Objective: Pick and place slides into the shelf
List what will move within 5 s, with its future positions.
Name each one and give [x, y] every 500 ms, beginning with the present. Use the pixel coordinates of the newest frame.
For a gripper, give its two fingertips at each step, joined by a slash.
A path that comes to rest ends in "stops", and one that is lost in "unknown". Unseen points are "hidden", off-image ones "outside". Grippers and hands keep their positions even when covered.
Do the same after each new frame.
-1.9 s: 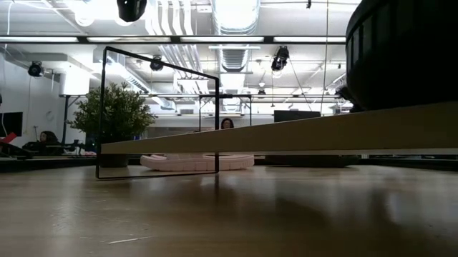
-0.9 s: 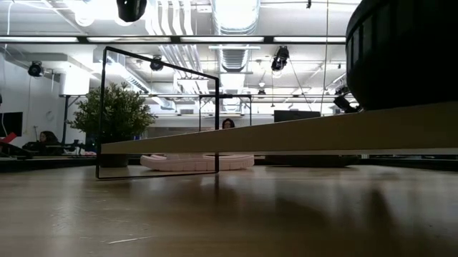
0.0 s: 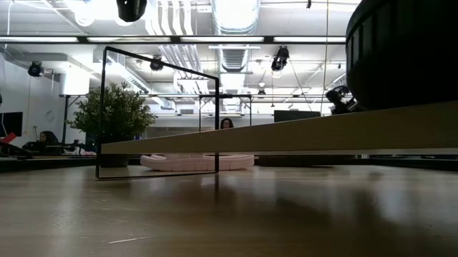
black slide sandal: [306, 153] [302, 153] [297, 153] [294, 153] [292, 153] [292, 153] [303, 146] [322, 136] [333, 127] [342, 118] [347, 106]
robot's right gripper: [316, 136]/[323, 144] [306, 143]/[313, 151] [314, 142]/[321, 150] [311, 144]/[318, 152] [308, 147]/[311, 151] [310, 149]/[310, 149] [310, 136]/[310, 136] [323, 121]/[323, 121] [342, 109]/[342, 109] [344, 85]/[344, 85] [354, 71]/[354, 71]

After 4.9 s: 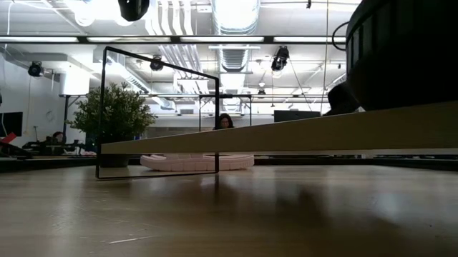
black slide sandal: [348, 109] [346, 93] [344, 79] [341, 63] [334, 58] [324, 53] [319, 54] [313, 59] [313, 62] [301, 70] [298, 77]
robot's right gripper: [353, 75]/[353, 75] [360, 51]/[360, 51] [364, 40]/[364, 40] [364, 23]/[364, 23] [351, 27]/[351, 27] [340, 23]/[340, 23] [339, 27]/[339, 27] [340, 30]/[340, 30] [350, 33]/[350, 33] [329, 30]/[329, 30] [336, 46]/[336, 46]

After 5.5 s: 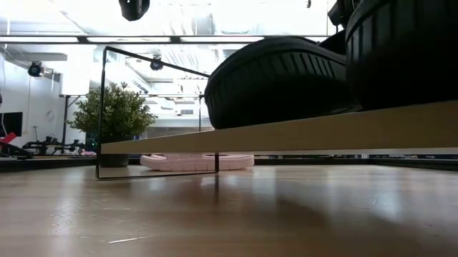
black slide sandal: [295, 84] [303, 81] [307, 79] [309, 78] [313, 76] [322, 79] stops
black slide sandal: [409, 51] [415, 50] [419, 49] stops
robot's right gripper: [351, 51]/[351, 51] [366, 50]/[366, 50] [364, 48]/[365, 53] [367, 55]/[370, 63] [373, 60]/[378, 78] [358, 67]/[363, 87] [347, 82]/[353, 98] [332, 77]/[337, 90] [355, 108]/[355, 109] [368, 116]/[368, 116] [381, 123]/[381, 123]

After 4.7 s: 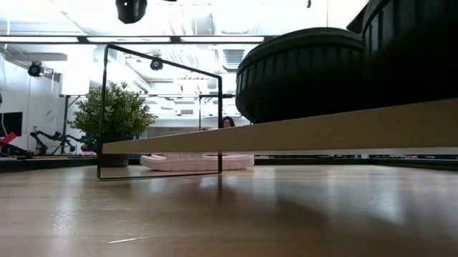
black slide sandal: [323, 78] [323, 78] [315, 81] [312, 81] [308, 83] [304, 80] [303, 77] stops
black slide sandal: [419, 49] [419, 49] [428, 48] stops
robot's left gripper: outside outside outside outside outside outside outside outside [175, 0]/[175, 0] [173, 50]/[173, 50] [167, 53]/[167, 53]
robot's right gripper: [373, 119]/[373, 119] [375, 122]/[375, 122] [384, 117]/[384, 117] [379, 113]/[379, 113] [383, 110]/[383, 110] [383, 113]/[383, 113] [374, 117]/[374, 117] [358, 115]/[358, 115] [309, 86]/[309, 86] [280, 49]/[280, 49] [280, 41]/[280, 41]

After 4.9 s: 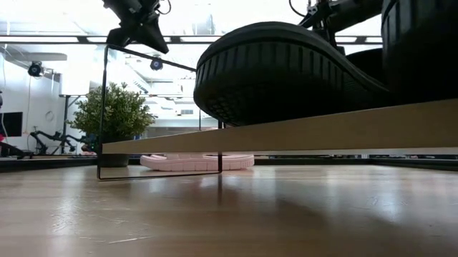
robot's left gripper: [165, 50]/[165, 50] [180, 63]/[180, 63] [181, 82]/[181, 82] [181, 99]/[181, 99] [168, 111]/[168, 111] [170, 115]/[170, 115] [171, 124]/[171, 124] [182, 118]/[182, 118] [177, 118]/[177, 118] [167, 129]/[167, 129] [165, 132]/[165, 132]
robot's right gripper: [280, 42]/[280, 42] [282, 37]/[282, 37] [283, 33]/[283, 33] [283, 31]/[283, 31] stops

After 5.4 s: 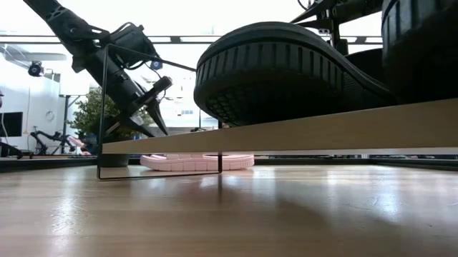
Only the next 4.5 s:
pink slide sandal: [198, 156] [198, 156] [198, 156] [200, 155] [204, 155] [208, 152] [208, 142] [210, 129] [213, 91] [207, 59]
robot's left gripper: [162, 135]/[168, 130] [163, 142]/[172, 133] [167, 144]/[176, 134] [166, 151]/[175, 142] [184, 149]/[193, 139] [194, 140]/[198, 134] [198, 132]/[199, 131] [200, 108]/[201, 107] [196, 72]/[196, 71] [191, 27]/[191, 27]

